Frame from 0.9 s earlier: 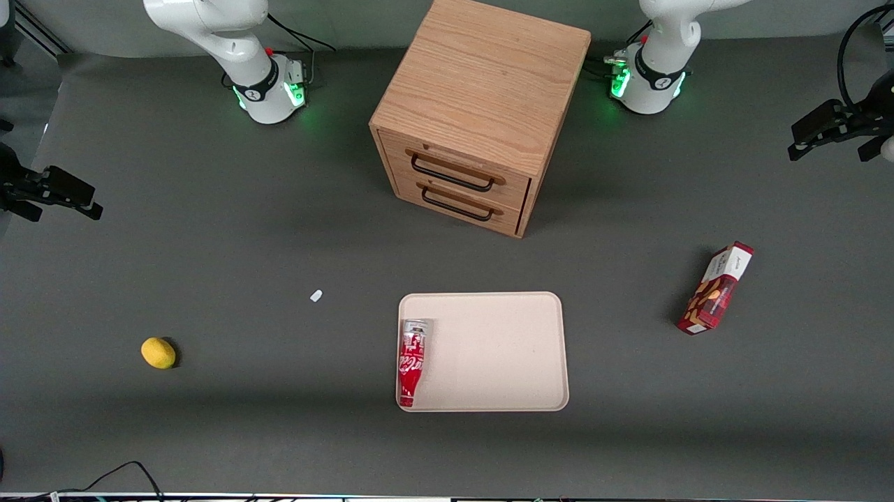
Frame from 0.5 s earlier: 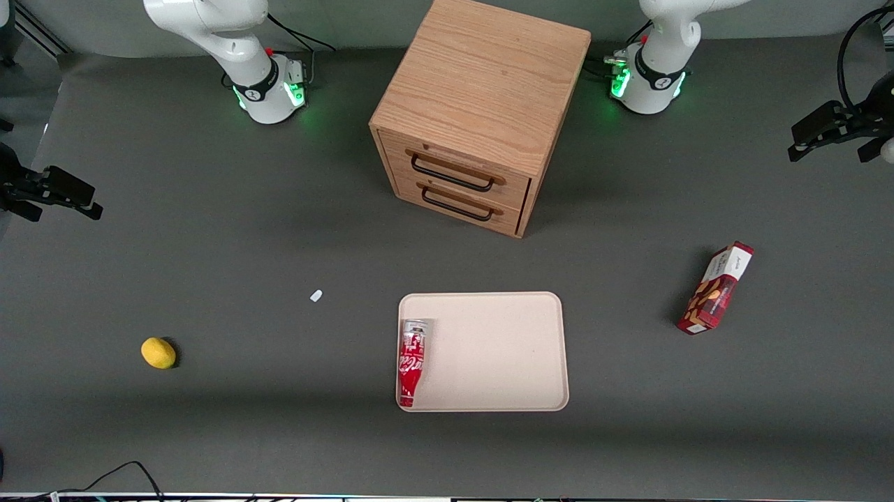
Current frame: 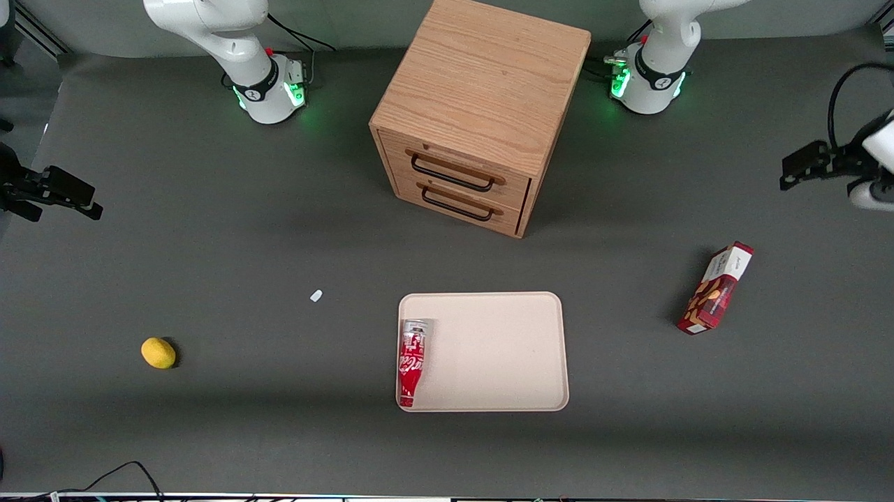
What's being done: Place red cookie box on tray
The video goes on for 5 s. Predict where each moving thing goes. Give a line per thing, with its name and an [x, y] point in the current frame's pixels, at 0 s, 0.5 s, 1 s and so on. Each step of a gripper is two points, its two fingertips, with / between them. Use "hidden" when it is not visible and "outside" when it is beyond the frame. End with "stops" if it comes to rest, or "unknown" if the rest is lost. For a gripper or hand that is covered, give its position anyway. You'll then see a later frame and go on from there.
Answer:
red cookie box: [717, 289] [717, 289] [717, 289] [717, 289] [723, 288] [741, 286] [726, 292] [660, 311] [594, 331] [552, 345] [555, 348]
gripper: [782, 188]/[845, 194] [759, 249]/[810, 264] [728, 268]/[769, 289] [704, 272]/[740, 292] [712, 281]/[723, 287] [726, 287]/[732, 290] [767, 270]/[775, 273] [714, 272]/[722, 273] [595, 321]/[602, 321] [545, 340]/[551, 340] [551, 345]/[557, 345]

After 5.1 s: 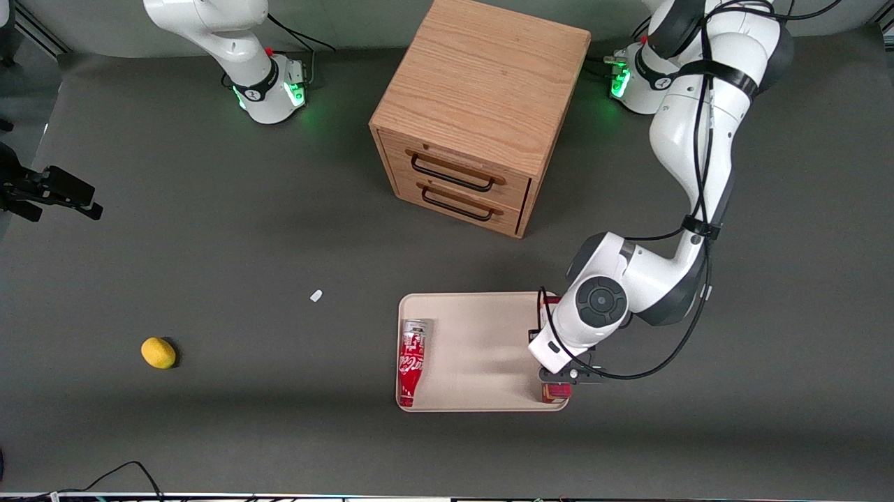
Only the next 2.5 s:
gripper: [551, 345]/[557, 345] [546, 345]/[563, 345] [546, 350]/[588, 350] [619, 334]/[666, 325] [725, 245]/[781, 237] [794, 183]/[861, 182]

